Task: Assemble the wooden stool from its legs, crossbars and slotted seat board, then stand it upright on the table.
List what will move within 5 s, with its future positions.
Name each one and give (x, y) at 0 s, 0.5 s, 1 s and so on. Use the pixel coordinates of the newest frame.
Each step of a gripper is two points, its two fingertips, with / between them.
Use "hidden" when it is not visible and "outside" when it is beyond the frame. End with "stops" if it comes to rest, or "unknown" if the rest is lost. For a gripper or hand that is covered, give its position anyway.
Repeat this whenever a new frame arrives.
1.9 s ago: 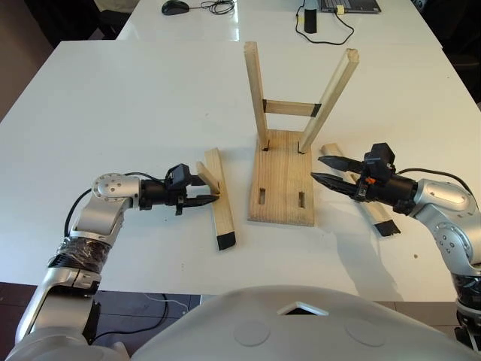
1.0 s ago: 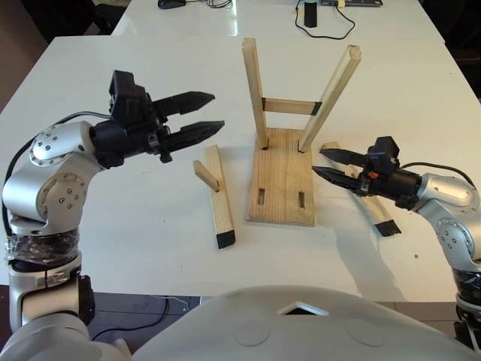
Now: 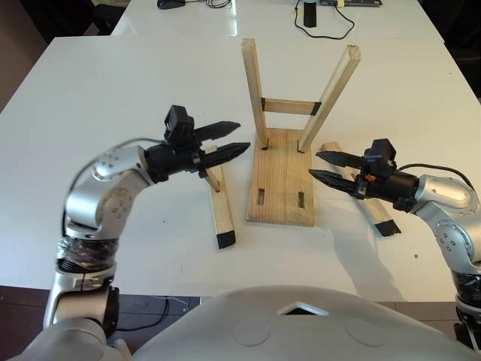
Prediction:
wooden leg with crossbar: (218, 195) (218, 195) (216, 190) (207, 166) (206, 165) (201, 155) (177, 72) (254, 60) (323, 91) (333, 121) (342, 150)
left gripper: (240, 125)/(250, 144) (242, 193)/(247, 216) (237, 228)/(239, 251) (183, 152)/(189, 174) (198, 164)/(212, 180) (193, 162)/(205, 174) (167, 91)/(187, 104) (218, 90)/(234, 119) (259, 123)/(269, 160) (245, 144)/(254, 174) (232, 164)/(240, 188)
right gripper: (316, 153)/(308, 171) (315, 159)/(307, 175) (314, 161)/(306, 178) (313, 171)/(304, 185) (313, 171)/(304, 186) (315, 168)/(306, 183) (325, 141)/(315, 158) (326, 90)/(328, 130) (325, 74)/(334, 126) (327, 109)/(332, 148) (328, 144)/(329, 170)

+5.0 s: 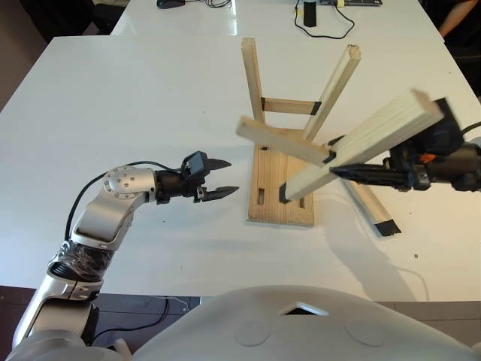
slotted wooden seat board with two fitted legs: (286, 147) (285, 144) (285, 141) (284, 140) (284, 140) (284, 140) (280, 137) stops
wooden leg with crossbar: (342, 150) (338, 158) (333, 165) (331, 171) (331, 171) (331, 171) (325, 167) stops
wooden leg with slot: (359, 188) (359, 188) (359, 188) (359, 188) (359, 188) (352, 190) (390, 130) (406, 38) (304, 68) (282, 94) (252, 114)
left gripper: (232, 164)/(240, 188) (233, 169)/(240, 193) (234, 174)/(240, 198) (235, 180)/(241, 204) (241, 192)/(248, 214) (241, 188)/(248, 211) (192, 111)/(210, 130) (252, 0)/(295, 2) (325, 4)/(343, 68) (317, 49)/(325, 104) (295, 87)/(295, 131)
right gripper: (328, 144)/(329, 170) (326, 155)/(324, 180) (324, 166)/(319, 191) (332, 174)/(326, 199) (377, 194)/(360, 216) (374, 203)/(358, 217) (412, 155)/(393, 164) (417, 49)/(388, 80) (347, 120)/(340, 162) (345, 134)/(345, 175) (351, 140)/(356, 180)

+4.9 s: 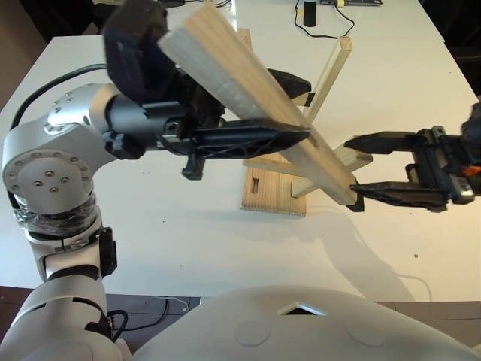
slotted wooden seat board with two fitted legs: (280, 137) (280, 137) (280, 137) (280, 136) (279, 135) (284, 135) (289, 135) (295, 138) (302, 142) (310, 146) (314, 146)
wooden leg with crossbar: (325, 167) (325, 167) (325, 167) (327, 165) (325, 164) (323, 164) (326, 164) (336, 166) (352, 171) (361, 175) (365, 173)
wooden leg with slot: (265, 114) (203, 111) (179, 124) (208, 154) (218, 159) (223, 151) (229, 148) (239, 150) (254, 157) (266, 163) (273, 161)
left gripper: (311, 86)/(310, 133) (230, 90)/(232, 124) (194, 108)/(197, 132) (222, 139)/(223, 162) (234, 148)/(234, 172) (240, 141)/(238, 163) (247, 138)/(243, 160) (256, 140)/(254, 162) (270, 146)/(270, 168) (282, 154)/(282, 176) (290, 151)/(289, 174)
right gripper: (343, 144)/(349, 187) (380, 124)/(380, 156) (399, 112)/(397, 137) (394, 111)/(393, 136) (384, 115)/(383, 140) (369, 127)/(368, 154) (362, 137)/(358, 165) (347, 162)/(342, 189) (323, 198)/(320, 223) (315, 212)/(312, 235) (317, 209)/(314, 232)

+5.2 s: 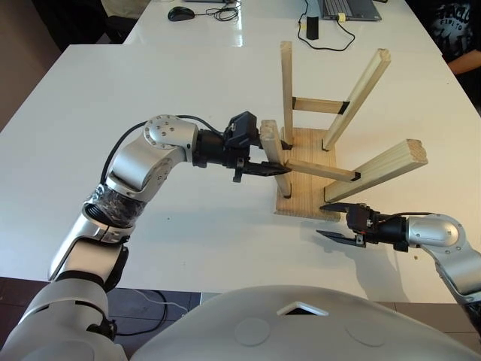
slotted wooden seat board with two fitted legs: (315, 144) (316, 144) (316, 144) (314, 141) (313, 137) (310, 134) (307, 132) (304, 130) (297, 140) (290, 151) (281, 165)
wooden leg with crossbar: (367, 171) (368, 171) (368, 171) (367, 166) (365, 160) (363, 155) (361, 150) (359, 145) (358, 158) (352, 177) (337, 206)
wooden leg with slot: (276, 158) (279, 158) (280, 159) (283, 158) (286, 156) (286, 154) (286, 153) (286, 151) (280, 167) (267, 185) (240, 206)
left gripper: (292, 147)/(292, 170) (295, 147)/(295, 169) (296, 150)/(297, 171) (297, 149)/(300, 169) (299, 147)/(303, 167) (298, 146)/(303, 166) (298, 144)/(303, 165) (297, 143)/(302, 163) (287, 171)/(292, 190) (267, 187)/(269, 209) (228, 183)/(227, 215)
right gripper: (319, 208)/(316, 231) (295, 144)/(282, 177) (328, 84)/(302, 105) (355, 48)/(323, 66) (382, 11)/(344, 28) (399, 30)/(363, 47) (413, 62)/(381, 81) (428, 95)/(398, 114) (380, 148)/(358, 165) (345, 194)/(332, 212) (331, 229)/(327, 254)

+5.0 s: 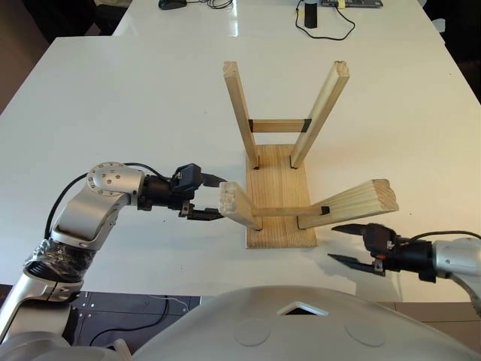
slotted wooden seat board with two fitted legs: (281, 165) (263, 161) (245, 157) (233, 155) (231, 156) (237, 159) (250, 162) (260, 168) (265, 180) (268, 183) (267, 184)
wooden leg with crossbar: (337, 206) (331, 179) (324, 152) (319, 136) (317, 136) (315, 134) (313, 130) (310, 133) (303, 158) stops
wooden leg with slot: (240, 206) (257, 200) (273, 195) (283, 192) (281, 193) (295, 175) (318, 146) (334, 124) (320, 131) stops
left gripper: (228, 183)/(227, 215) (238, 166)/(243, 195) (247, 148)/(258, 174) (237, 138)/(251, 159) (198, 138)/(211, 152) (187, 149)/(198, 162) (195, 166)/(203, 184) (200, 180)/(206, 201) (197, 187)/(202, 208) (208, 209)/(210, 231) (218, 204)/(221, 224)
right gripper: (331, 229)/(327, 254) (325, 211)/(318, 233) (320, 193)/(310, 211) (317, 185)/(305, 201) (320, 191)/(307, 208) (330, 192)/(317, 211) (345, 189)/(333, 210) (358, 185)/(346, 208) (360, 181)/(348, 206) (349, 191)/(343, 214) (332, 193)/(329, 215)

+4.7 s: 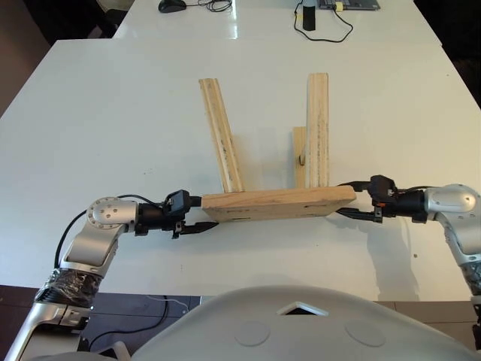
slotted wooden seat board with two fitted legs: (268, 183) (267, 185) (267, 188) (275, 173) (295, 114) (316, 43) (307, 36) (292, 39) (283, 40) stops
wooden leg with crossbar: (301, 156) (302, 158) (303, 161) (314, 155) (339, 118) (354, 86) (343, 86) (328, 89) (318, 89) (318, 84) (318, 84)
wooden leg with slot: (318, 131) (319, 134) (320, 137) (328, 117) (349, 59) (351, 24) (339, 31) (325, 41) (317, 46) stops
left gripper: (216, 202)/(219, 223) (219, 206)/(222, 224) (223, 209)/(226, 224) (217, 207)/(222, 223) (214, 178)/(224, 193) (226, 81)/(234, 78) (228, 57)/(235, 49) (228, 51)/(234, 41) (213, 62)/(225, 56) (173, 99)/(205, 104) (190, 120)/(216, 128)
right gripper: (337, 186)/(335, 211) (328, 198)/(326, 218) (320, 210)/(316, 225) (341, 208)/(335, 222) (392, 166)/(386, 168) (399, 103)/(407, 83) (380, 83)/(388, 63) (361, 69)/(364, 54) (358, 76)/(349, 67) (377, 115)/(349, 115) (371, 134)/(346, 135)

